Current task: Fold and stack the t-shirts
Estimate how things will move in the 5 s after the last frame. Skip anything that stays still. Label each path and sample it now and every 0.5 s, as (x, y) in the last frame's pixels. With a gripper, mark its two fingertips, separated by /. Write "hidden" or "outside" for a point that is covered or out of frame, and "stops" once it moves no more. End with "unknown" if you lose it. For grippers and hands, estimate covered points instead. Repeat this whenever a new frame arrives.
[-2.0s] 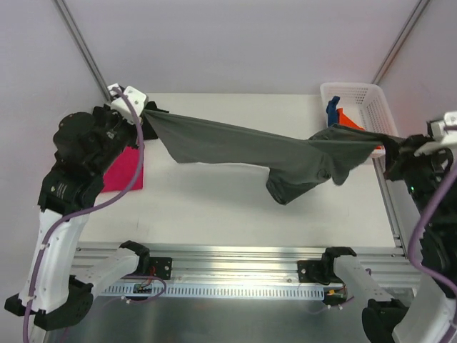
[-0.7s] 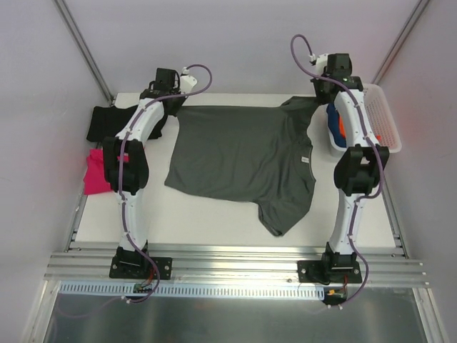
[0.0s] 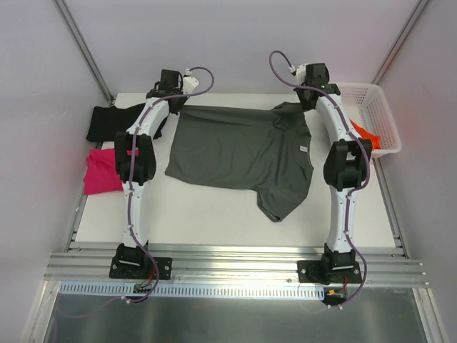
robot's left gripper: (173, 107)/(174, 108) (170, 125)/(170, 125) (169, 121)/(169, 121) (168, 126)/(171, 128) (160, 110)/(178, 120) (171, 107)/(190, 114) (176, 106)/(195, 112) (174, 106)/(192, 110) (174, 107)/(193, 111) (181, 114)/(198, 118) (182, 117)/(199, 120)
robot's right gripper: (309, 106)/(309, 106) (308, 125)/(308, 125) (304, 125)/(304, 125) (302, 137)/(303, 137) (299, 132)/(306, 129) (278, 131)/(285, 128) (275, 138)/(281, 136) (257, 146)/(263, 144) (287, 146)/(293, 145) (295, 146)/(301, 145) (294, 141)/(300, 142)

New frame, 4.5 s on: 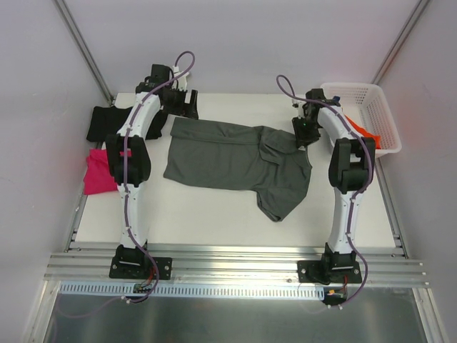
robot's left gripper: (181, 114)/(198, 118) (182, 117)/(199, 120) (184, 119)/(200, 122) (186, 120)/(203, 124) (185, 121)/(202, 125) (186, 126)/(203, 131) (188, 129)/(204, 134) (190, 143)/(207, 146) (191, 152)/(207, 154) (186, 169)/(203, 171) (182, 171)/(199, 173)
robot's right gripper: (298, 147)/(304, 146) (291, 141)/(298, 142) (295, 145)/(301, 147) (297, 139)/(302, 141) (299, 139)/(299, 139) (308, 123)/(308, 123) (308, 119)/(313, 121) (306, 116)/(316, 119) (281, 135)/(290, 139) (288, 127)/(297, 132) (294, 121)/(304, 127)

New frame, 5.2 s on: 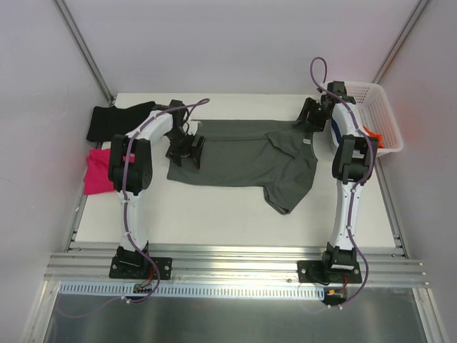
white plastic laundry basket: (363, 118) (359, 121) (355, 125) (355, 125) (362, 120) stops
robot's left gripper: (181, 165)/(198, 168) (165, 146)/(185, 150) (164, 162)/(184, 165) (161, 166)/(182, 170) (161, 164)/(182, 168) (156, 164)/(178, 169) (150, 169)/(173, 172) (151, 174)/(173, 177) (151, 173)/(173, 175) (150, 172)/(172, 174) (151, 176)/(171, 177)
robot's right gripper: (296, 125)/(306, 130) (303, 137)/(316, 142) (290, 184)/(302, 190) (301, 159)/(313, 166) (303, 124)/(315, 129) (300, 128)/(313, 134) (285, 217)/(299, 221) (287, 206)/(298, 207) (282, 204)/(291, 204) (285, 208)/(290, 208) (288, 206)/(288, 206)

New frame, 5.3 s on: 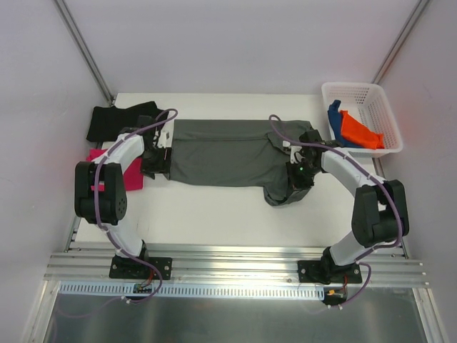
robot's left gripper: (155, 177)/(169, 178) (165, 178)/(171, 178) (169, 174)/(170, 174) (165, 168)/(165, 168) (161, 174)/(172, 174) (162, 181)/(171, 181) (163, 183)/(170, 183) (162, 185)/(169, 185) (167, 185)/(168, 185) (168, 181)/(169, 181) (167, 153)/(168, 153)
robot's right gripper: (288, 196)/(288, 196) (292, 194)/(292, 194) (293, 194)/(293, 194) (294, 183)/(294, 183) (295, 182)/(295, 182) (296, 183)/(296, 183) (297, 183)/(297, 183) (296, 181)/(296, 181) (296, 180)/(296, 180) (298, 175)/(298, 175) (301, 157)/(301, 157)

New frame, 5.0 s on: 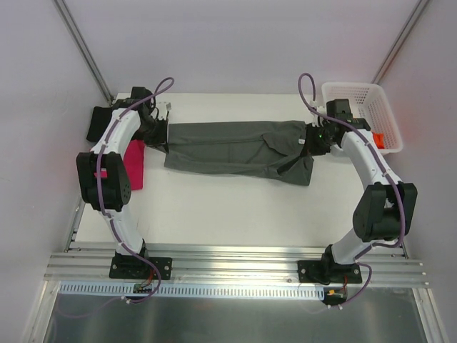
robot's left gripper: (167, 152)/(168, 152) (168, 148)/(169, 148) (169, 132)/(170, 132) (158, 135)/(174, 137) (165, 134)/(180, 135) (174, 152)/(187, 152) (175, 156)/(187, 156) (174, 157)/(185, 157) (173, 159)/(183, 159) (173, 152)/(184, 153) (182, 134)/(195, 136)
robot's right gripper: (302, 155)/(302, 155) (305, 137)/(305, 137) (300, 122)/(300, 122) (286, 134)/(299, 132) (301, 144)/(314, 143) (296, 155)/(307, 155) (301, 159)/(309, 159) (306, 158)/(306, 158) (313, 154)/(313, 154) (313, 145)/(322, 147) (282, 135)/(291, 136)

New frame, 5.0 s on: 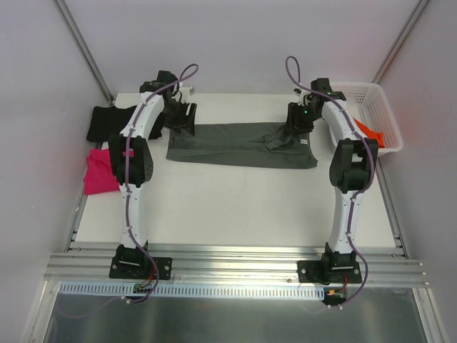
robot's left gripper: (182, 133)/(194, 135) (186, 152)/(198, 153) (184, 153)/(196, 155) (183, 153)/(195, 155) (183, 153)/(195, 155) (183, 153)/(195, 155) (183, 153)/(195, 155) (183, 153)/(195, 155) (183, 153)/(195, 155) (184, 153)/(196, 156) (181, 145)/(196, 148)
robot's right gripper: (285, 134)/(293, 135) (275, 140)/(282, 141) (273, 132)/(274, 132) (272, 143)/(279, 145) (275, 144)/(275, 144) (276, 134)/(278, 135) (276, 136)/(278, 136) (275, 140)/(279, 142) (276, 134)/(276, 134) (266, 125)/(271, 127) (274, 124)/(282, 125)

